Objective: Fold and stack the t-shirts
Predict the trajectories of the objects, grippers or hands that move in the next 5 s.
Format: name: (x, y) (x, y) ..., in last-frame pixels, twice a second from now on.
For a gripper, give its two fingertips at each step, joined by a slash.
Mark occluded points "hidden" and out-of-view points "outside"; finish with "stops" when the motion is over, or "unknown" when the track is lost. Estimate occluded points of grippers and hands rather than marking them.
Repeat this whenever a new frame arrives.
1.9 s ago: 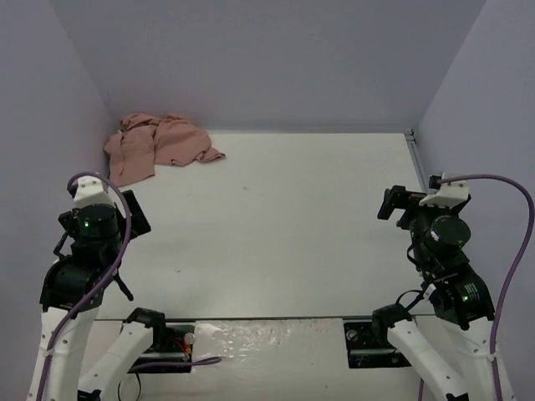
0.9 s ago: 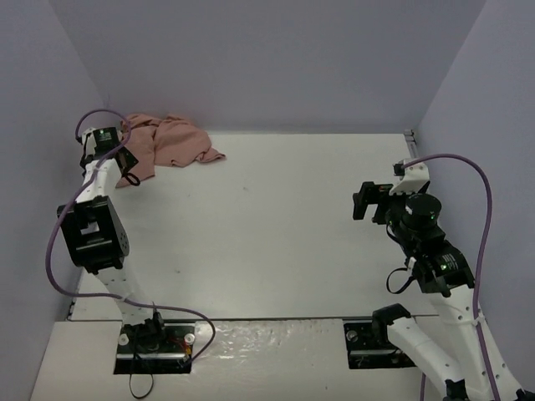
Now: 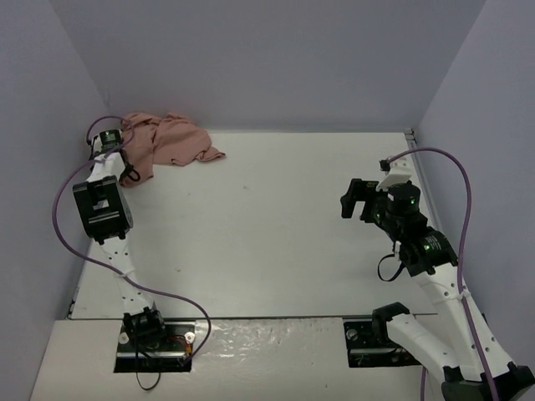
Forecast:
pink printed t-shirt: (158, 146) (187, 158) (194, 235) (203, 258) (223, 235) (240, 212) (243, 205) (243, 205) (243, 205) (240, 203) (240, 202)
left gripper: (117, 166)/(123, 164) (166, 163)/(171, 159) (143, 195)/(148, 193) (148, 232)/(152, 229) (151, 218)/(155, 214) (153, 199)/(158, 196) (169, 195)/(173, 191) (170, 195)/(174, 192) (171, 196)/(175, 193) (171, 197)/(175, 194) (172, 201)/(176, 198)
right gripper: (345, 217)/(365, 221) (331, 205)/(351, 207) (303, 213)/(323, 213) (267, 243)/(285, 239) (290, 196)/(307, 195) (314, 156)/(330, 159) (302, 216)/(318, 216) (301, 224)/(314, 225) (299, 233)/(309, 234) (301, 194)/(307, 196) (304, 180)/(318, 181)

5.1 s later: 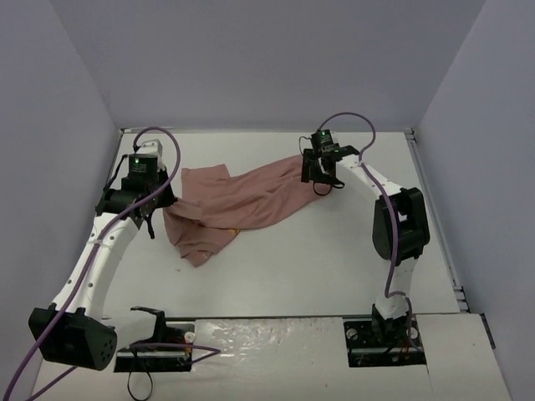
pink printed t-shirt: (240, 202) (240, 202) (240, 202) (240, 202) (236, 199) (246, 120) (248, 146) (248, 214) (246, 237) (244, 222) (246, 195)
left gripper: (172, 202)/(176, 200) (172, 203)/(176, 201) (172, 204)/(176, 201) (172, 204)/(176, 201) (161, 186)/(166, 183) (114, 89)/(116, 82) (25, 121)/(33, 119) (101, 116)/(105, 110) (167, 154)/(172, 151) (175, 139)/(181, 136) (158, 99)/(168, 92)
right gripper: (304, 181)/(322, 182) (300, 195)/(317, 198) (297, 203)/(312, 208) (298, 205)/(303, 206) (312, 175)/(317, 177) (384, 70)/(385, 78) (446, 86)/(451, 90) (397, 113)/(399, 120) (333, 160)/(338, 162) (322, 155)/(329, 157) (330, 137)/(345, 140)

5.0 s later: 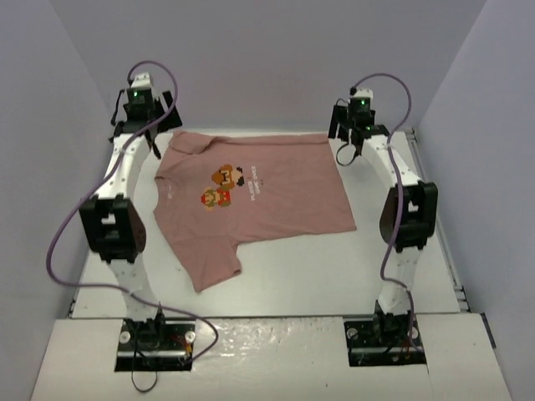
left gripper: (158, 99)/(168, 92) (171, 188)/(192, 181) (172, 197)/(197, 189) (167, 174)/(183, 166) (172, 247)/(196, 235) (181, 266)/(201, 257) (194, 264)/(199, 261) (191, 266)/(196, 262) (189, 267)/(193, 263) (183, 267)/(187, 264) (182, 229)/(186, 226)
right gripper: (330, 137)/(345, 140) (320, 183)/(339, 188) (322, 192)/(341, 197) (335, 185)/(352, 191) (341, 202)/(359, 210) (342, 207)/(360, 215) (340, 213)/(357, 220) (336, 219)/(352, 226) (341, 220)/(349, 225) (350, 230)/(354, 233) (348, 212)/(353, 214)

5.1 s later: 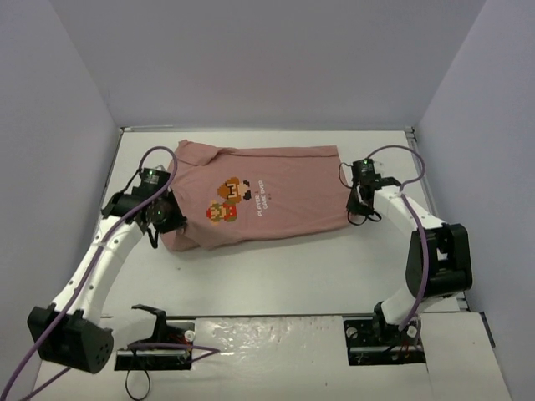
left gripper: (181, 224)/(186, 221) (182, 215)/(187, 213) (182, 210)/(187, 207) (184, 200)/(189, 198) (186, 195)/(191, 192) (185, 184)/(192, 182) (176, 171)/(192, 167) (170, 189)/(189, 184) (165, 219)/(185, 213) (162, 243)/(181, 237) (167, 243)/(177, 239)
right gripper: (348, 209)/(353, 211) (343, 207)/(348, 210) (344, 205)/(349, 207) (346, 201)/(351, 204) (345, 198)/(350, 201) (352, 187)/(358, 191) (358, 184)/(370, 191) (355, 195)/(370, 202) (348, 211)/(364, 217) (342, 223)/(358, 227) (337, 213)/(346, 216)

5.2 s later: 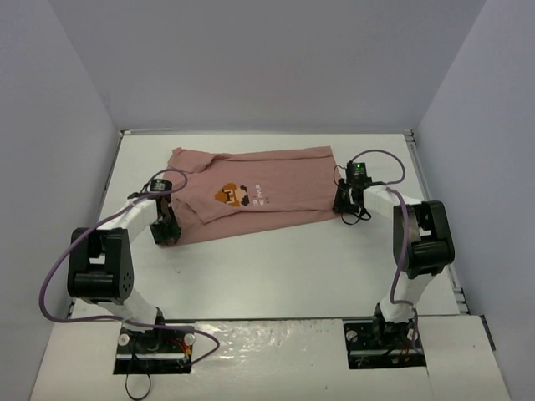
pink printed t-shirt: (249, 192) (259, 200) stops
left gripper: (169, 243)/(176, 241) (165, 244)/(175, 241) (163, 237)/(181, 231) (175, 225)/(198, 218) (195, 221)/(215, 215) (207, 219)/(216, 216) (213, 200)/(219, 199) (216, 190)/(222, 188) (217, 187)/(223, 185) (210, 181)/(226, 177) (200, 201)/(220, 197)
right gripper: (335, 209)/(340, 211) (347, 226)/(352, 229) (355, 224)/(360, 227) (358, 221)/(364, 225) (358, 222)/(364, 226) (358, 222)/(364, 226) (359, 220)/(364, 224) (357, 207)/(361, 210) (358, 198)/(365, 203) (363, 203)/(376, 211) (359, 215)/(373, 224)

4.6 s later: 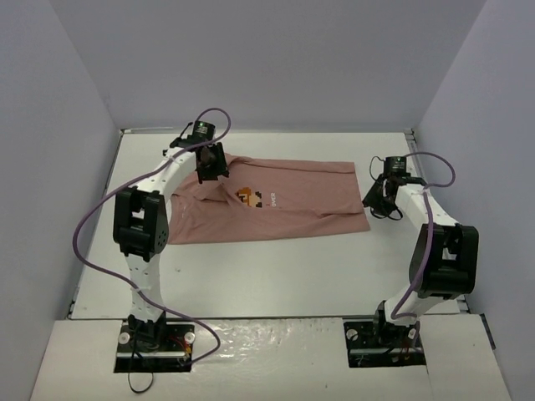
pink printed t-shirt: (262, 200) (263, 200) (263, 201) (265, 202) (268, 203) (269, 204) (269, 204) (269, 204) (269, 204) (267, 214) (267, 216)
left gripper: (208, 180)/(227, 175) (200, 204)/(219, 199) (200, 211)/(218, 208) (198, 213)/(216, 209) (196, 214)/(215, 210) (195, 215)/(213, 211) (193, 219)/(212, 215) (191, 222)/(210, 219) (181, 230)/(199, 227) (173, 229)/(193, 223) (187, 223)/(206, 218)
right gripper: (364, 204)/(378, 213) (358, 217)/(372, 225) (352, 220)/(367, 228) (346, 220)/(362, 227) (341, 220)/(358, 227) (336, 221)/(354, 226) (336, 208)/(354, 214) (337, 196)/(354, 202) (347, 223)/(365, 231) (356, 228)/(373, 238) (360, 221)/(376, 232)

